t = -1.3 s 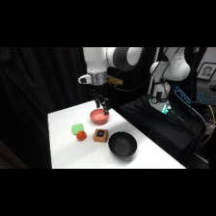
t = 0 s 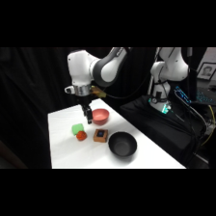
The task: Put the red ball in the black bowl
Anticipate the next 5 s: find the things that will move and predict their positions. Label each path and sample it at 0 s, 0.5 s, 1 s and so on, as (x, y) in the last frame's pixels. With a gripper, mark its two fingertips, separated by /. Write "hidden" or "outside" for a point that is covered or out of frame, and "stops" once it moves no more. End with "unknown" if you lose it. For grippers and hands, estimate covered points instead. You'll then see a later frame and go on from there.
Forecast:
red ball: (81, 136) (81, 136) (81, 136) (81, 136) (81, 136) (81, 136) (80, 135) (78, 130) (79, 124) (86, 122) (98, 122)
gripper: (86, 116)/(89, 123) (82, 121)/(85, 130) (80, 126)/(82, 135) (80, 129)/(81, 138) (81, 131)/(82, 139) (81, 134)/(82, 138) (81, 134)/(81, 135) (78, 130)/(78, 131) (78, 123)/(79, 124) (86, 122)/(86, 122) (98, 122)/(98, 123)

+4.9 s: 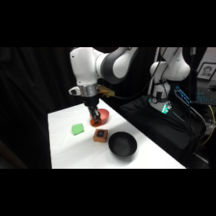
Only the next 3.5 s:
red ball: (96, 122) (108, 124) (115, 128) (119, 133) (120, 137) (121, 141) (121, 143) (121, 145)
gripper: (96, 122)/(97, 123) (108, 124)/(109, 124) (116, 128)/(117, 128) (120, 131)/(121, 132) (120, 137)/(121, 138) (120, 140)/(121, 141) (117, 138)/(125, 144) (116, 132)/(128, 140)

